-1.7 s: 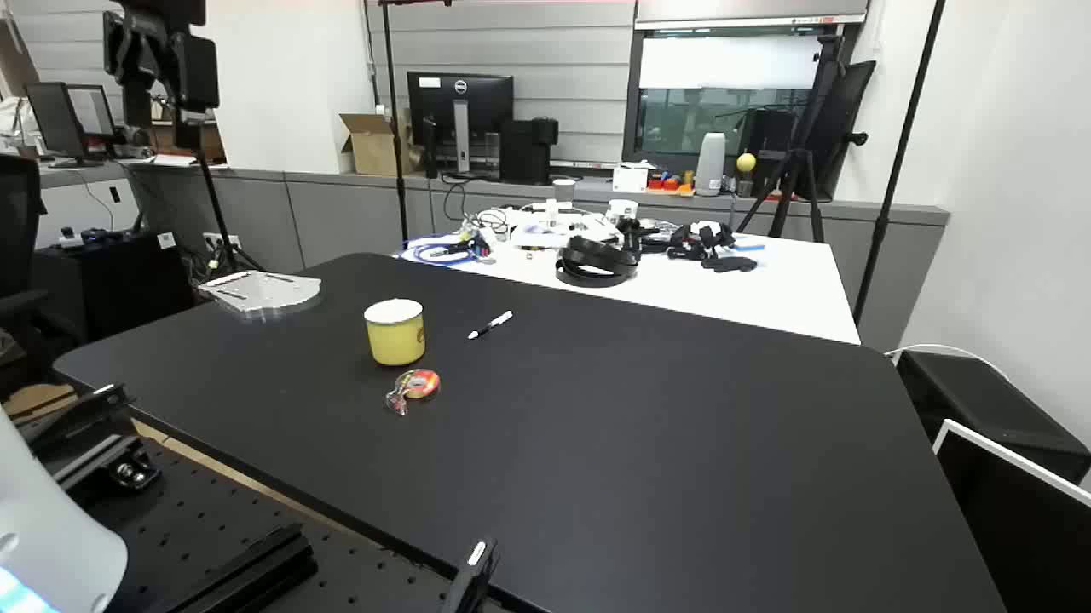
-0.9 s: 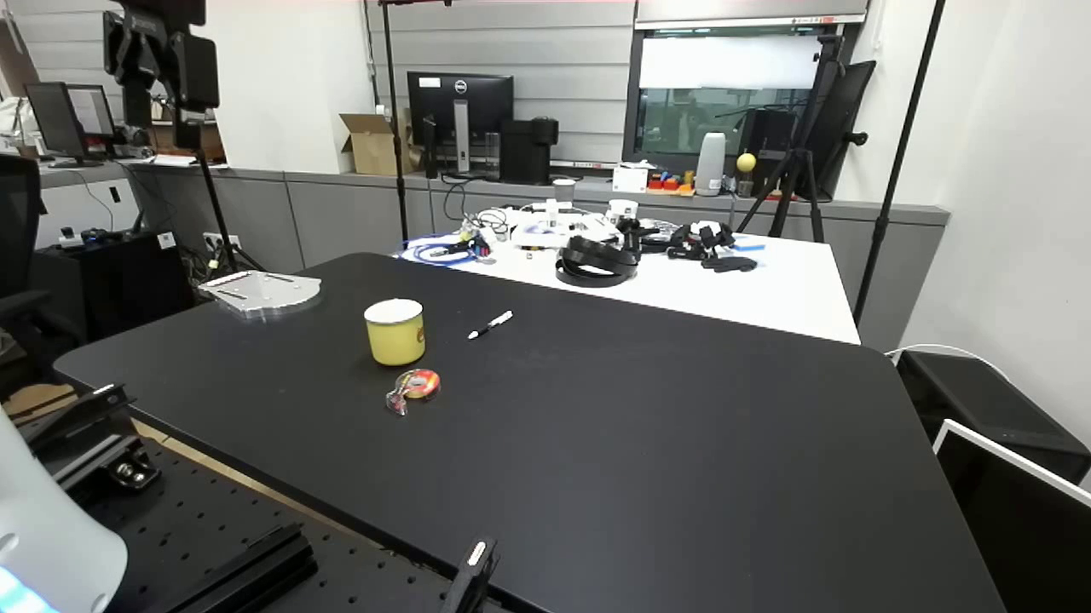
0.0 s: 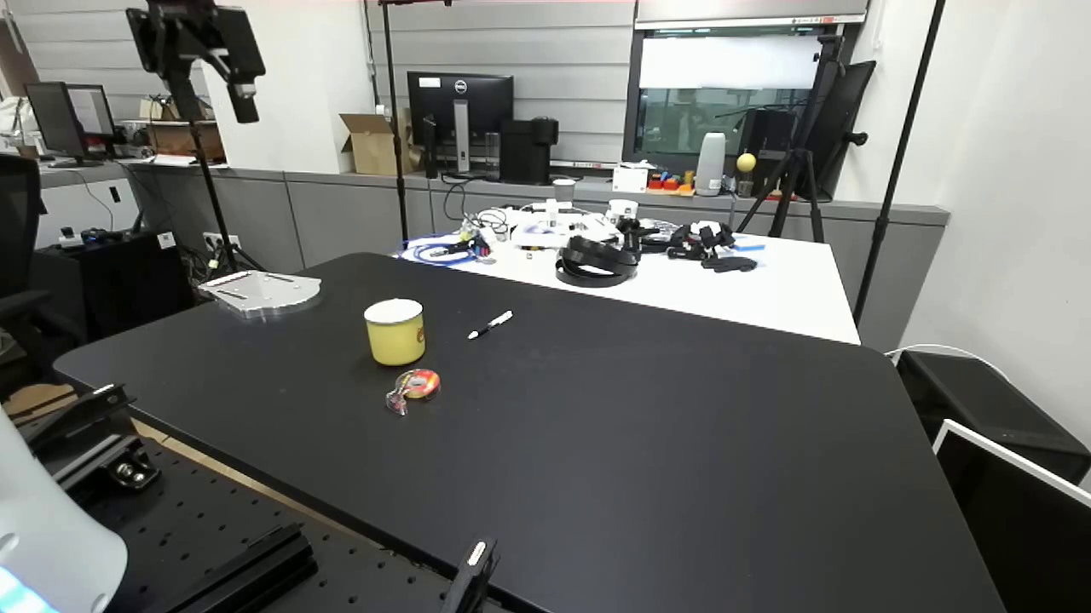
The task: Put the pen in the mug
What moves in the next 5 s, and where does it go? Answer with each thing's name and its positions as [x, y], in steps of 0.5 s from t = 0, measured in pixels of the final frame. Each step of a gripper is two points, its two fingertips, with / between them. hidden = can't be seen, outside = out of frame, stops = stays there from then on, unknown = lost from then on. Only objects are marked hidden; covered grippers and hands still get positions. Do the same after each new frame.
gripper: [250, 118]/[196, 114] [304, 23]/[249, 31] outside outside outside outside [556, 54]/[510, 55] [556, 75]/[511, 75] [555, 75]/[511, 75] [542, 142]/[499, 139] [530, 228]/[487, 222]

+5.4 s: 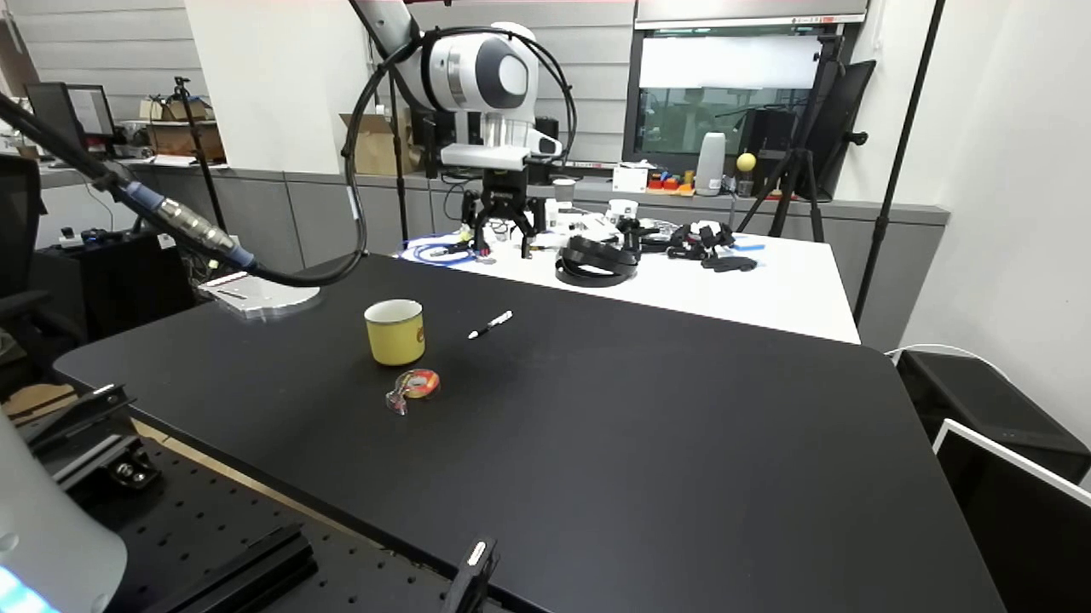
black and white marker pen: [489, 325] [489, 325] [489, 325] [489, 325] [489, 325] [490, 323] [492, 321] [489, 284] [448, 250] [403, 233] [382, 247]
gripper: [524, 257]/[481, 250] [523, 258]/[481, 251] [507, 290]/[467, 282] [506, 311]/[467, 302] [502, 328]/[468, 320] [496, 329]/[481, 326] [495, 324]/[490, 323] [494, 285]/[489, 284] [449, 252]/[443, 251] [403, 237]/[396, 236] [383, 250]/[377, 248]

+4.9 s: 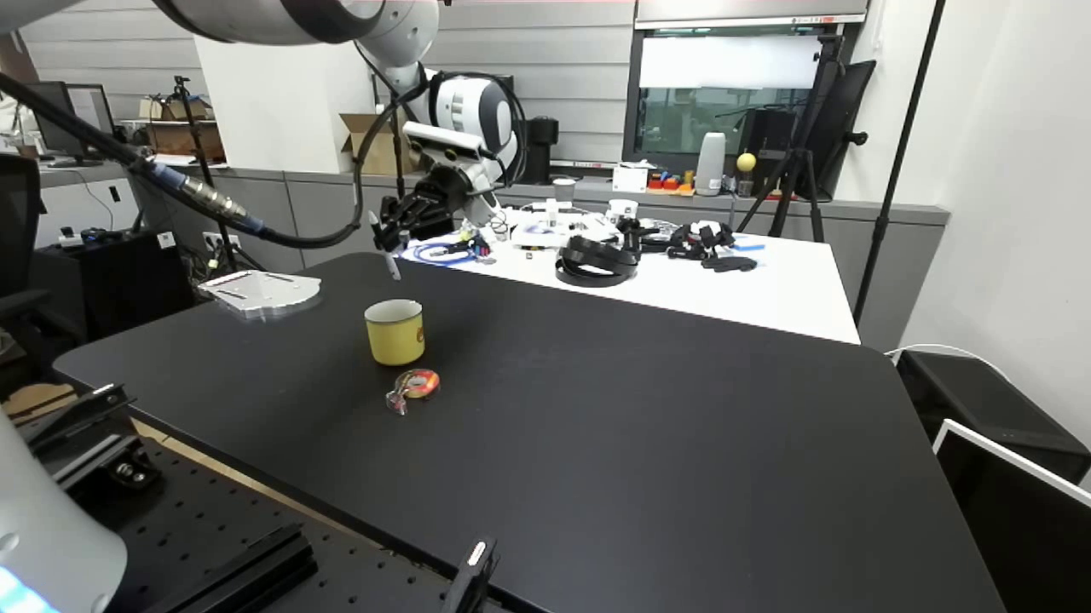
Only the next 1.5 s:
black and white marker pen: [384, 245] [376, 261] [383, 293] [390, 330]
gripper: [385, 249]/[379, 247] [376, 265]/[370, 262] [383, 290]/[377, 287] [398, 290]/[373, 279]

